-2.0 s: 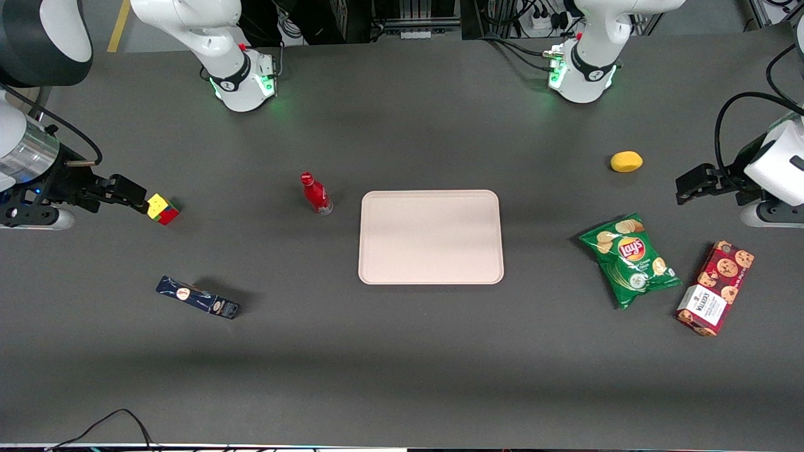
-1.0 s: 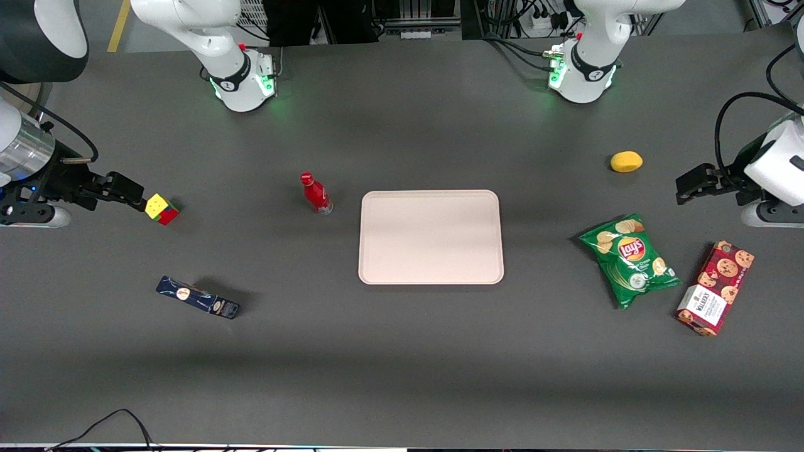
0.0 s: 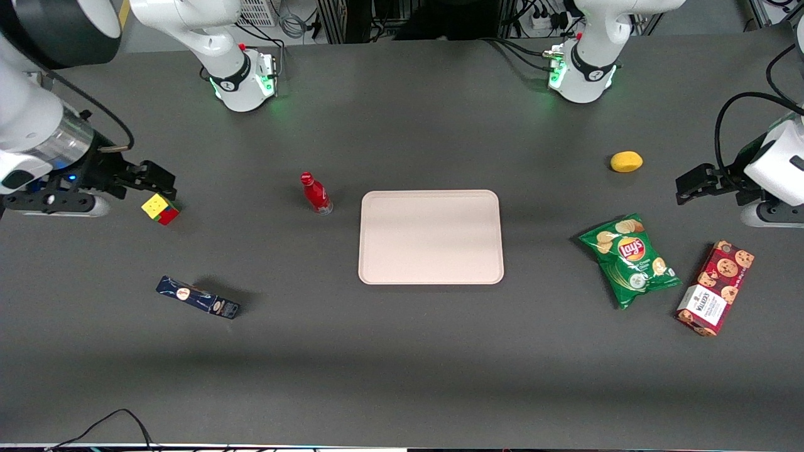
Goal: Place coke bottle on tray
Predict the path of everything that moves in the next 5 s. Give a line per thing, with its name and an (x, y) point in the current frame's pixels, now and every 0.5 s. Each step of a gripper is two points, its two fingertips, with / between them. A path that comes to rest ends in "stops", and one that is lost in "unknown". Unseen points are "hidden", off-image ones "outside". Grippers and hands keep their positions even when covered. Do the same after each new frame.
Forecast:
gripper: (127, 195)/(173, 196) (197, 166)/(243, 167) (272, 133)/(318, 134) (286, 157)/(327, 158) (288, 176)/(327, 174) (291, 187)/(328, 185) (290, 188)/(325, 186) (292, 188)/(326, 186) (301, 188)/(322, 186) (307, 187)/(318, 186) (298, 178)/(311, 177)

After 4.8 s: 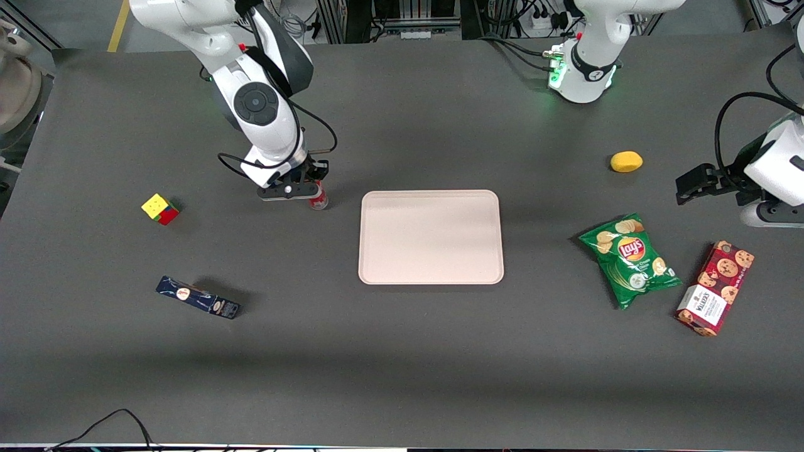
red coke bottle: (313, 191) (304, 170) (308, 150) (332, 179) (356, 208) (371, 228) (372, 232) stops
gripper: (301, 183)/(313, 182) (289, 157)/(303, 156) (290, 136)/(306, 134) (340, 154)/(354, 152) (355, 203)/(368, 202) (356, 222)/(369, 222) (362, 233)/(374, 233) (364, 232)/(376, 232) (358, 232)/(382, 232) (352, 233)/(388, 233) (313, 218)/(357, 211)

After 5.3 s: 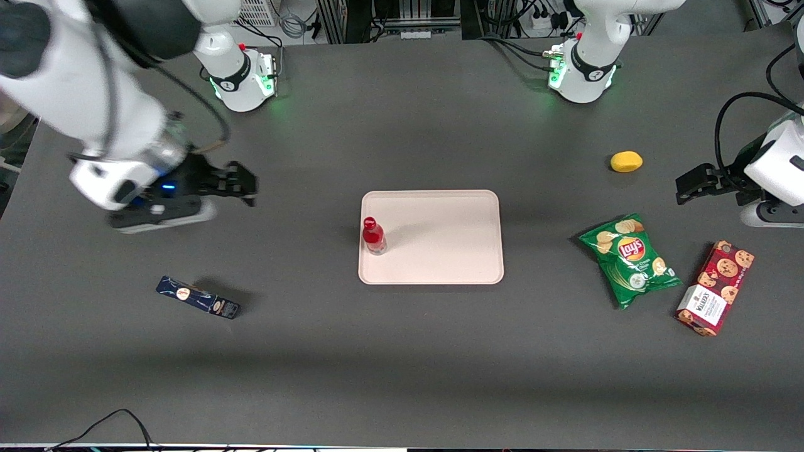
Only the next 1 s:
gripper: (202, 212)/(252, 203) (140, 198)/(189, 194) (107, 210)/(153, 211)

